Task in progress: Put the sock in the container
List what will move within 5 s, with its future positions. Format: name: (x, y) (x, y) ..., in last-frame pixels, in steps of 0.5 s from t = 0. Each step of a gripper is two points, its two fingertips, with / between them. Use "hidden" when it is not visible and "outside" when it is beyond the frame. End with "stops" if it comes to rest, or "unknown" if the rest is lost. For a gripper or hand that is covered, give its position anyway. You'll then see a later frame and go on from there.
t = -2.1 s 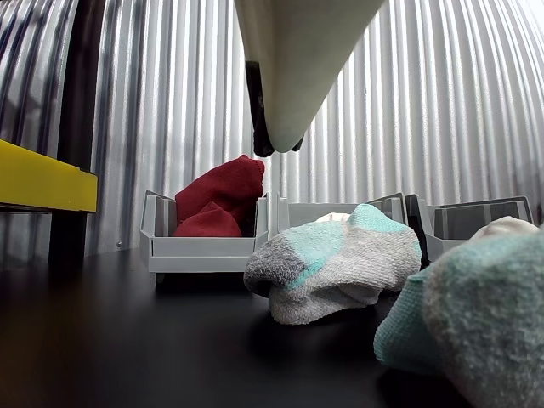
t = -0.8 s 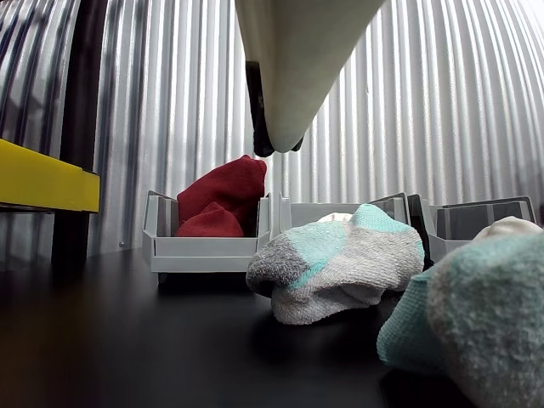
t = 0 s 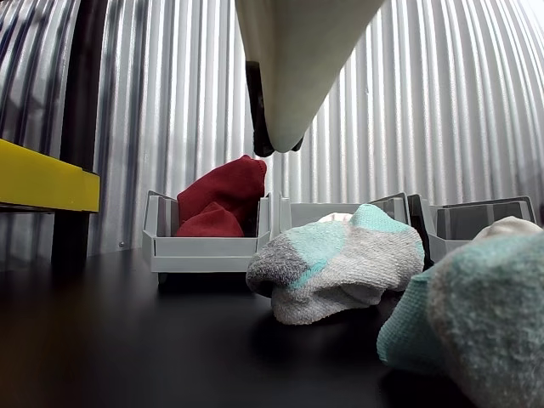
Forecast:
white sock: (511, 244) (511, 244) (511, 244) hidden hidden hidden hidden hidden hidden hidden (289, 100)
white robot gripper: (285, 151)/(264, 156) (285, 109)/(264, 114) (285, 47)/(264, 52) (280, 17)/(264, 20) (279, 110)/(266, 112) (280, 183)/(263, 171) (281, 201)/(255, 166) (281, 223)/(256, 191) (280, 246)/(259, 224) (279, 247)/(263, 233) (278, 154)/(267, 143)

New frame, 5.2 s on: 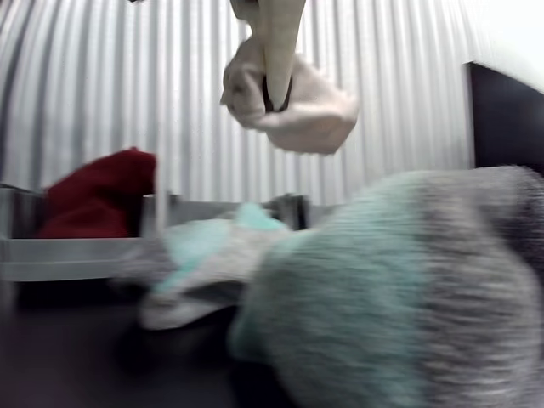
white sock: (289, 100) (284, 80) (282, 146) (282, 170) (276, 185) (299, 193) (315, 193) stops
white robot gripper: (277, 110)/(269, 101) (276, 95)/(269, 89) (275, 159)/(269, 153) (275, 183)/(268, 176) (275, 179)/(262, 153) (275, 144)/(257, 121) (277, 100)/(262, 92) (279, 76)/(266, 76) outside outside outside

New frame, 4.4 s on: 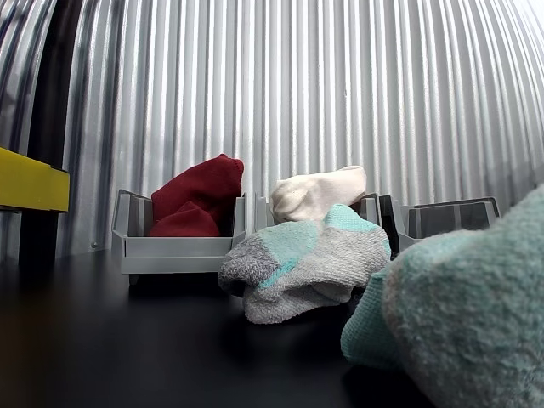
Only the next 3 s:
white robot gripper: outside outside (280, 132)/(264, 135) (282, 166)/(264, 170) (282, 184)/(264, 187) stops

